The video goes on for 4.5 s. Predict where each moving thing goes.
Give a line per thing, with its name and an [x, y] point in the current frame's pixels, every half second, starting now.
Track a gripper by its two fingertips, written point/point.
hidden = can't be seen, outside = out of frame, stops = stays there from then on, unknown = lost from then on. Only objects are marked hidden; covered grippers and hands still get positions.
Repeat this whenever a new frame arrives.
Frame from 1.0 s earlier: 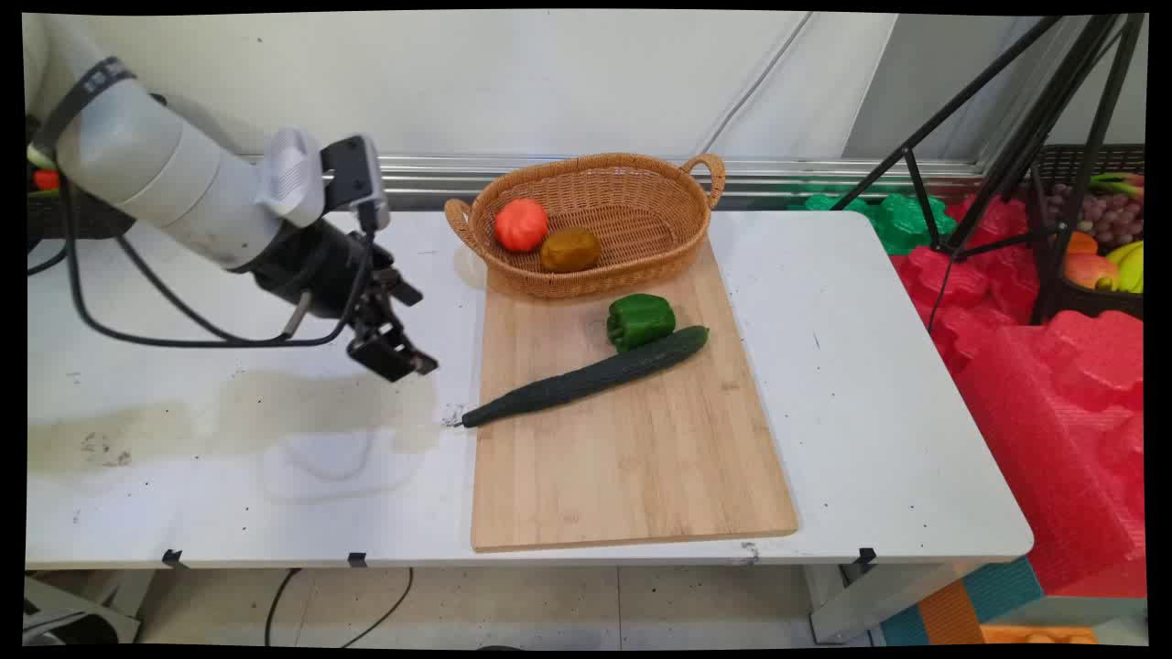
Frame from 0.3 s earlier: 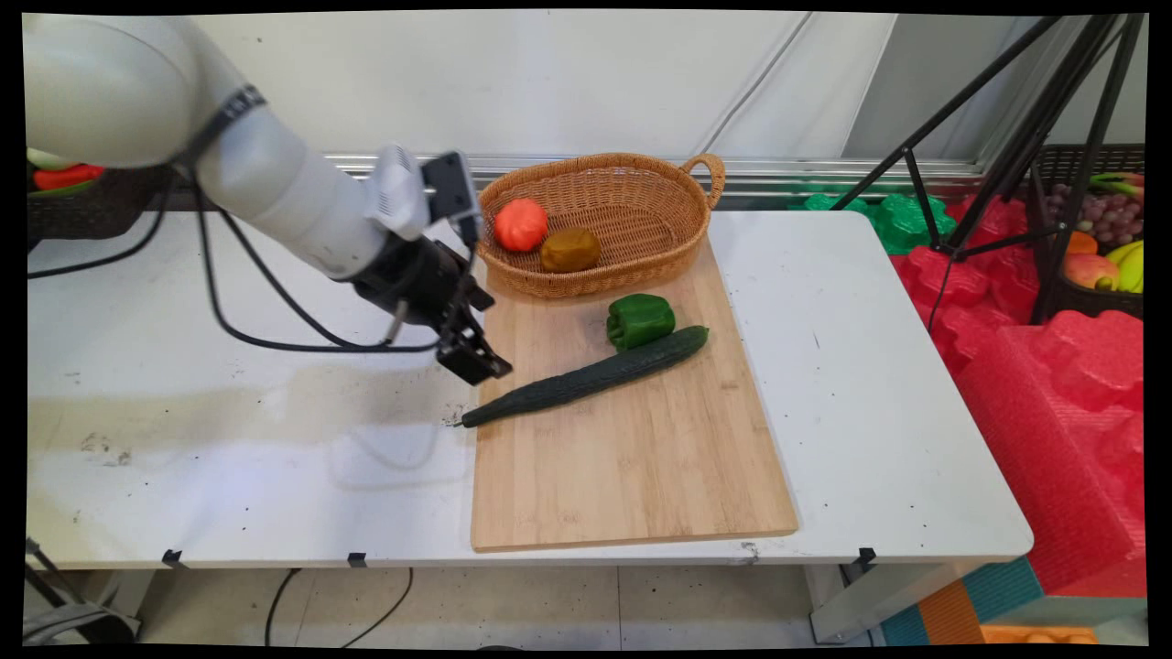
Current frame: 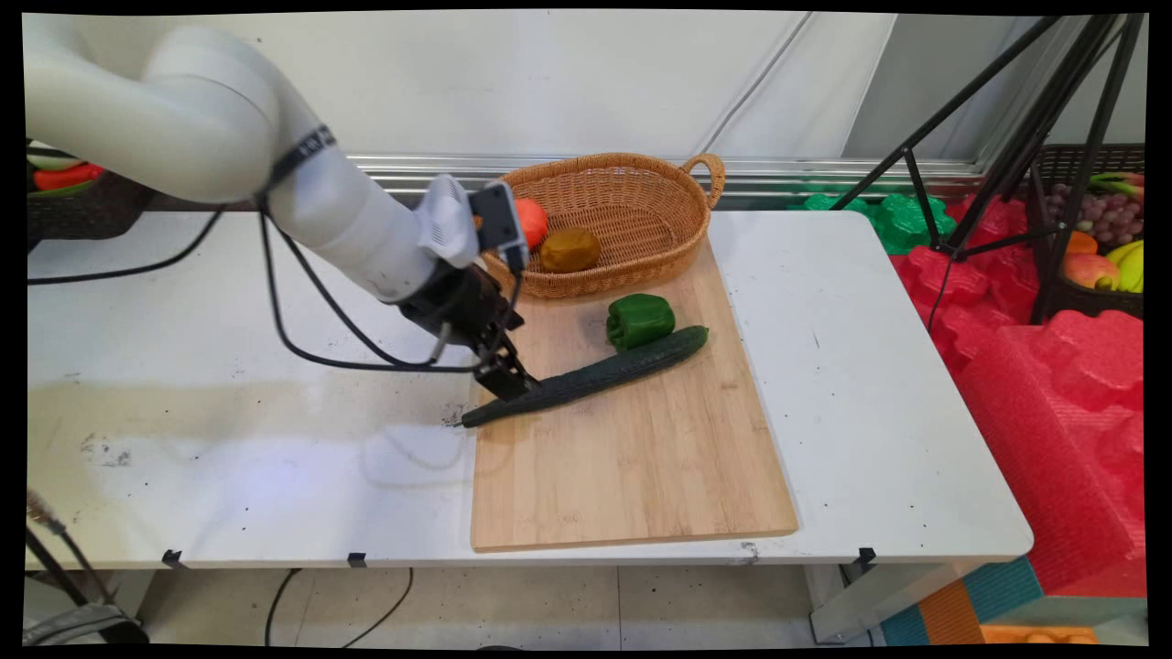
long dark green cucumber: [588, 379] [588, 379] [588, 379] [590, 377] [599, 332] [604, 255] [585, 198] [580, 201] [588, 222] [598, 243]
black robot gripper: [533, 390]/[520, 324] [555, 410]/[544, 349] [562, 408]/[553, 362] [562, 400]/[554, 373] [570, 355]/[560, 330] [576, 280]/[564, 257] [574, 219]/[558, 199] [578, 213]/[563, 194] [592, 229]/[577, 210] [608, 246]/[594, 226]

